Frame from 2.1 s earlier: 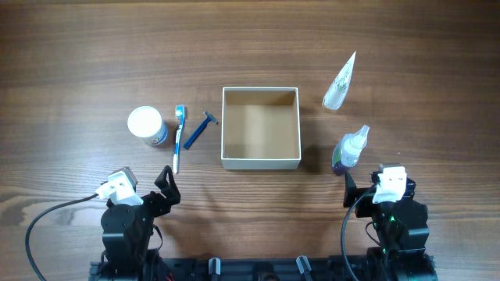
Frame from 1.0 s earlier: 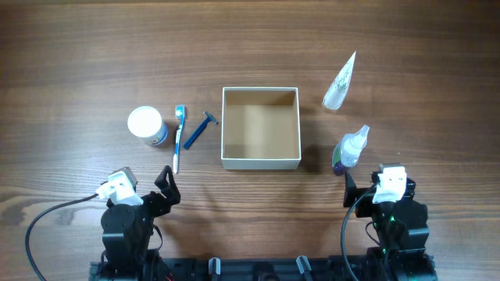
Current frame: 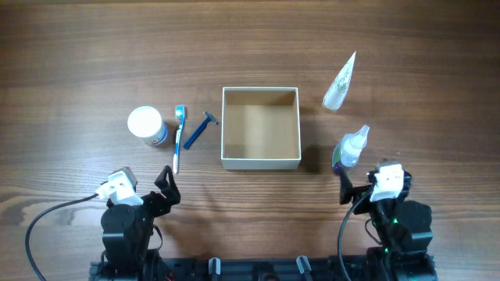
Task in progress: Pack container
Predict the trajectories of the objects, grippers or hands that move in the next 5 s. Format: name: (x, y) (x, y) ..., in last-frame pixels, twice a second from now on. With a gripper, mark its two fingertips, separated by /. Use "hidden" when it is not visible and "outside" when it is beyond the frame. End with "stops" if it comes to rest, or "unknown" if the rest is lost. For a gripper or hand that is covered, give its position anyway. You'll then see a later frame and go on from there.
white cream tube: (339, 84) (339, 84) (339, 84) (339, 84) (339, 84) (342, 86) (327, 69) (307, 81) (290, 97) stops
robot's right gripper: (340, 168)/(380, 159) (332, 160)/(371, 141) (336, 91)/(376, 81) (335, 58)/(373, 68) (340, 74)/(370, 83) (352, 78)/(353, 78) (341, 67)/(343, 67) (296, 89)/(298, 89) (291, 86)/(293, 86) (275, 83)/(303, 83) (340, 80)/(386, 90)

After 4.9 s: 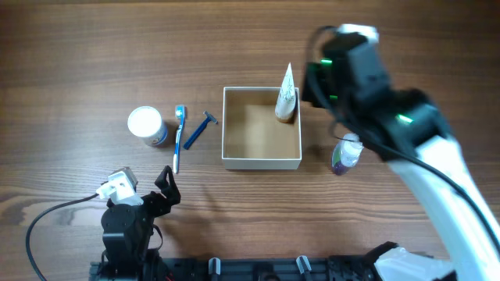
clear pump bottle: (348, 151) (348, 151) (348, 151) (336, 147) (315, 140) (294, 134) (285, 132) (283, 133) stops
robot's left gripper: (135, 180)/(168, 168) (135, 180)/(168, 168) (135, 180)/(168, 168) (135, 180)/(168, 168) (135, 180)/(168, 168) (135, 180)/(168, 168) (135, 180)/(168, 168) (135, 180)/(168, 168) (135, 180)/(168, 168) (135, 180)/(168, 168) (132, 168)/(165, 157)
robot's right gripper: (319, 73)/(362, 79) (344, 123)/(384, 137) (334, 144)/(365, 153) (342, 141)/(359, 146) (347, 125)/(364, 129) (301, 120)/(317, 120) (285, 111)/(301, 112) (280, 117)/(301, 116) (314, 95)/(349, 100) (395, 85)/(433, 112) (384, 84)/(415, 113)

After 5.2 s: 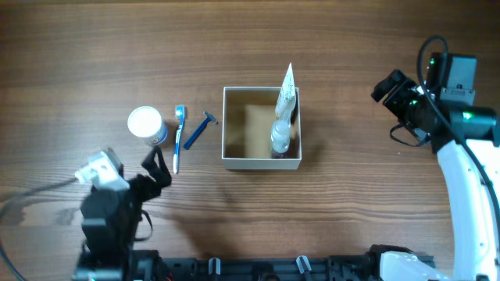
white jar with blue label: (148, 126) (148, 126) (147, 130) (148, 135) (153, 147) (152, 150) (153, 152) (153, 154) (152, 153) stops
robot's left gripper: (122, 162)/(157, 148) (120, 112)/(158, 94) (131, 127)/(165, 110) (131, 130)/(161, 116) (134, 137)/(164, 124) (118, 131)/(155, 114) (131, 155)/(170, 141) (130, 156)/(168, 145) (132, 158)/(169, 148) (132, 163)/(169, 154) (127, 148)/(165, 136)

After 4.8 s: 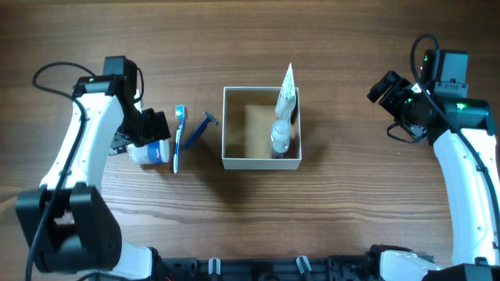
white jar with blue label: (149, 151) (149, 149) (149, 149) (149, 148) (148, 148) (161, 116) (188, 108) (224, 117) (247, 120) (249, 114) (249, 114)
robot's left gripper: (128, 150)/(164, 139) (126, 149)/(165, 138) (123, 146)/(162, 137) (128, 147)/(166, 141) (134, 145)/(163, 140) (134, 131)/(165, 126) (205, 86)/(242, 90) (232, 108)/(265, 109) (224, 103)/(260, 104) (150, 105)/(191, 93) (150, 123)/(186, 116)

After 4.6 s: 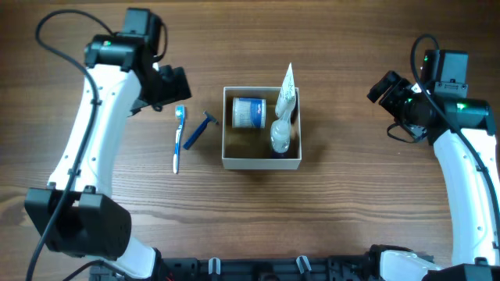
white jar with blue label: (249, 113) (249, 114) (249, 115) (249, 118) (249, 120) (249, 121) (249, 122) (248, 120) (248, 122) (248, 131) (248, 142)
blue and white toothbrush: (178, 138) (178, 138) (178, 138) (178, 139) (200, 128) (228, 114) (229, 116) (226, 122) (228, 126) stops
robot's left gripper: (143, 108)/(183, 96) (154, 127)/(187, 120) (164, 131)/(187, 126) (176, 132)/(178, 131) (176, 128)/(177, 128) (238, 93)/(239, 93) (233, 99)/(233, 99) (227, 111)/(228, 111) (222, 111)/(230, 113) (179, 99)/(210, 101) (181, 127)/(207, 129)

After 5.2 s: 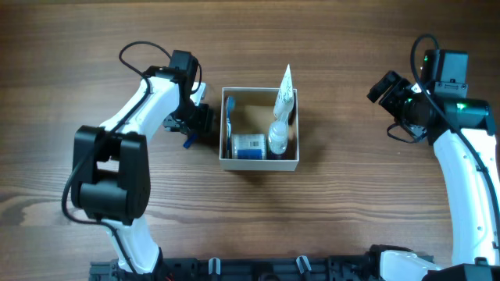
blue razor: (199, 129) (211, 110) (222, 92) (234, 96) (242, 119) stops
robot's left gripper: (185, 129)/(209, 131) (195, 133)/(195, 134) (186, 115)/(186, 115) (243, 109)/(244, 109) (230, 115)/(241, 116) (217, 110)/(242, 112) (93, 102)/(139, 82) (81, 110)/(127, 87) stops
robot's right gripper: (374, 90)/(404, 117) (374, 90)/(404, 117) (374, 90)/(404, 117) (374, 90)/(404, 117) (374, 90)/(404, 117) (374, 90)/(404, 117) (374, 90)/(404, 117) (374, 90)/(404, 117) (383, 89)/(416, 115) (402, 127)/(458, 131) (360, 168)/(404, 165)

